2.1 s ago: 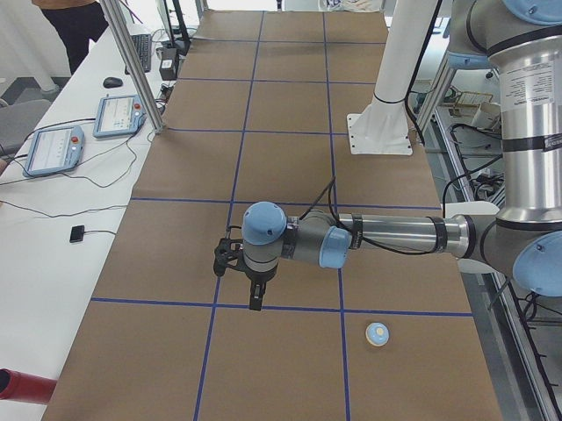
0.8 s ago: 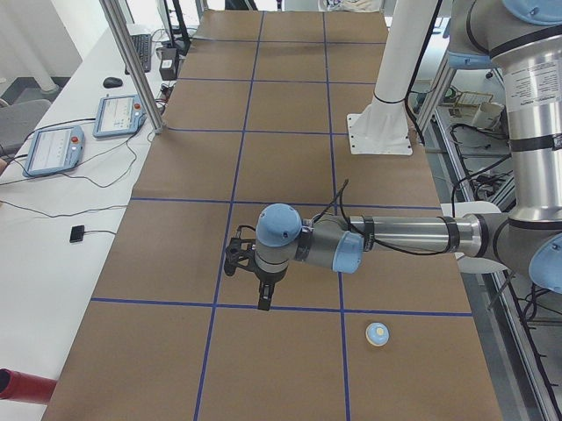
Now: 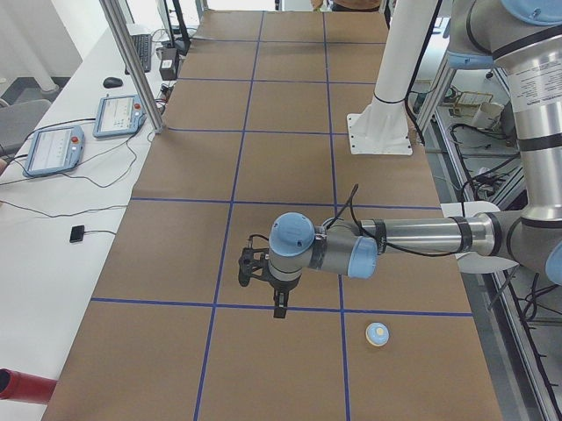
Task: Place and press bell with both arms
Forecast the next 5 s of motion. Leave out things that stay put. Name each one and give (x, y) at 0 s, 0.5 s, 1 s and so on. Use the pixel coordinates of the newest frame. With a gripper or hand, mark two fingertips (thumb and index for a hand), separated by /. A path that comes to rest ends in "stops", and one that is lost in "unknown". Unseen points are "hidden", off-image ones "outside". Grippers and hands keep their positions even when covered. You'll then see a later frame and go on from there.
human hand on the left: outside outside outside outside outside (437, 137)/(433, 142) (438, 173)/(433, 173) (443, 186)/(437, 185) (451, 181)/(446, 180) (465, 167)/(464, 165) (478, 153)/(483, 150)
human hand on the right: outside outside outside outside outside outside (458, 168)/(453, 175) (464, 175)/(459, 181) (468, 182)/(465, 186) outside outside
robot's left gripper: (279, 311)/(281, 280) (313, 332)/(309, 299) (335, 340)/(327, 308) (343, 335)/(339, 305) (357, 345)/(353, 314) (362, 345)/(359, 316) (367, 352)/(365, 322) (374, 345)/(372, 316) (385, 347)/(383, 317) stops
robot's right gripper: (277, 11)/(277, 5) (276, 13)/(276, 6) (276, 15)/(275, 8) (275, 17)/(274, 11) (276, 20)/(274, 13) (276, 22)/(274, 15) stops

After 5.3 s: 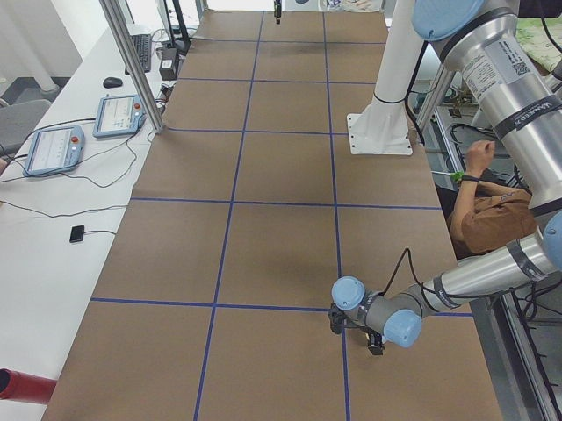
small blue bell with cream base: (377, 334) (378, 329) (379, 324) (379, 320) hidden (300, 187) (285, 157) (274, 127) (280, 125) (281, 128) (279, 130)
human hand on the left: (486, 146)/(493, 142) (482, 148)/(486, 145) (478, 151)/(479, 147) (470, 166)/(468, 162) (448, 217)/(443, 213) (451, 216)/(444, 215) outside outside (447, 196)/(440, 196) stops
robot's left gripper: (381, 348)/(380, 319) (381, 347)/(380, 320) (384, 343)/(383, 322) (382, 322)/(382, 302) (357, 274)/(356, 256) (315, 217)/(314, 202) (281, 159)/(281, 148) (275, 131)/(275, 122) (281, 132)/(280, 124) stops

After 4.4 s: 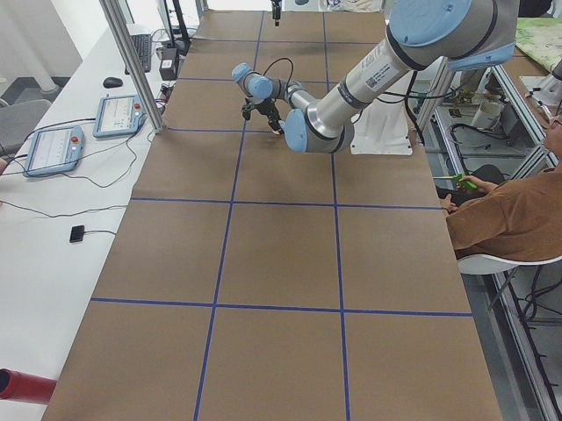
robot's left gripper: (283, 134)/(282, 126) (282, 135)/(282, 125) (272, 128)/(272, 115) (257, 143)/(257, 127) (245, 186)/(249, 166) (237, 219)/(245, 197) (238, 230)/(246, 207) stops
robot's right gripper: (277, 27)/(274, 20) (277, 27)/(274, 20) (274, 29)/(271, 22) (261, 40)/(258, 32) (259, 70)/(259, 62) (274, 98)/(274, 96) (278, 115)/(278, 115) (277, 128)/(277, 128) stops

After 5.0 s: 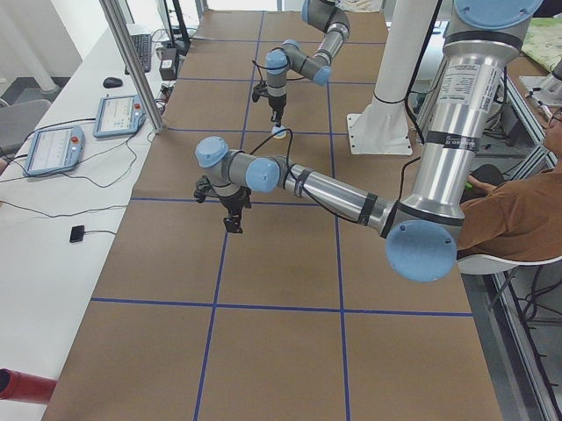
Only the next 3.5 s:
robot's left gripper: (240, 232)/(249, 210) (240, 231)/(249, 209) (241, 230)/(249, 207) (241, 229)/(249, 206) (242, 232)/(250, 209) (239, 251)/(250, 227) (237, 270)/(249, 244) (234, 279)/(247, 252)
robot's right gripper: (278, 127)/(278, 127) (279, 128)/(279, 128) (278, 124)/(278, 124) (271, 86)/(271, 86) (266, 46)/(266, 46) (269, 23)/(269, 23) (273, 18)/(272, 14) (275, 17)/(272, 10)

